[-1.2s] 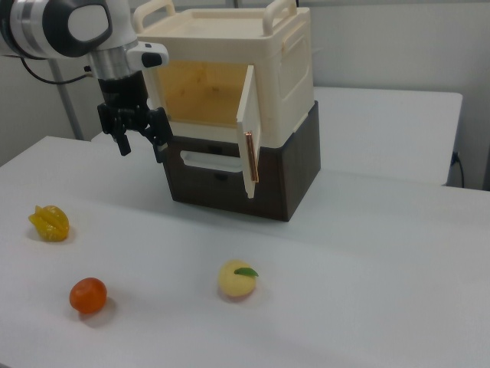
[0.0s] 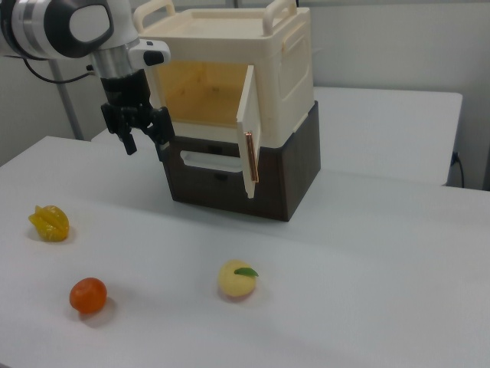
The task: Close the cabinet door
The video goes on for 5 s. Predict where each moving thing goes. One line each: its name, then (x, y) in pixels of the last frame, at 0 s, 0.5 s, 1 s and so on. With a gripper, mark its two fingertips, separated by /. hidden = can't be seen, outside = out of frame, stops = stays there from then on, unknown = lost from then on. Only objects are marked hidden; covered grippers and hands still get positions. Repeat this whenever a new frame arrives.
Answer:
cream cabinet door with copper handle: (250, 127) (250, 127) (250, 127) (250, 127) (250, 127) (250, 127) (229, 119) (208, 109) (198, 103) (202, 100) (206, 97)
gripper: (164, 159)/(134, 153) (151, 161)/(149, 161) (159, 145)/(158, 145) (190, 81)/(190, 81) (241, 66)/(241, 66) (272, 98)/(271, 98) (251, 99)/(251, 98) (211, 94)/(210, 94) (209, 79)/(208, 78) (209, 82)/(209, 82) (190, 108)/(190, 108)

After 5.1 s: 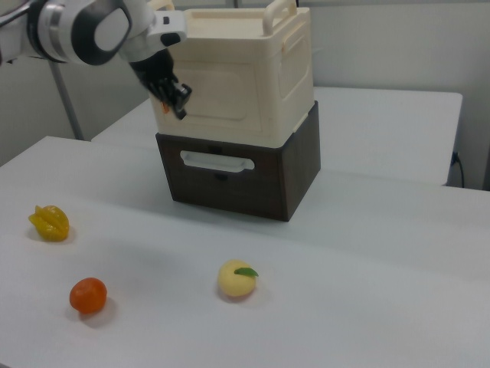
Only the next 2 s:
gripper: (183, 116)/(183, 116) (152, 150)/(151, 150) (147, 159)/(141, 159) (163, 158)/(128, 155) (163, 158)/(128, 155)

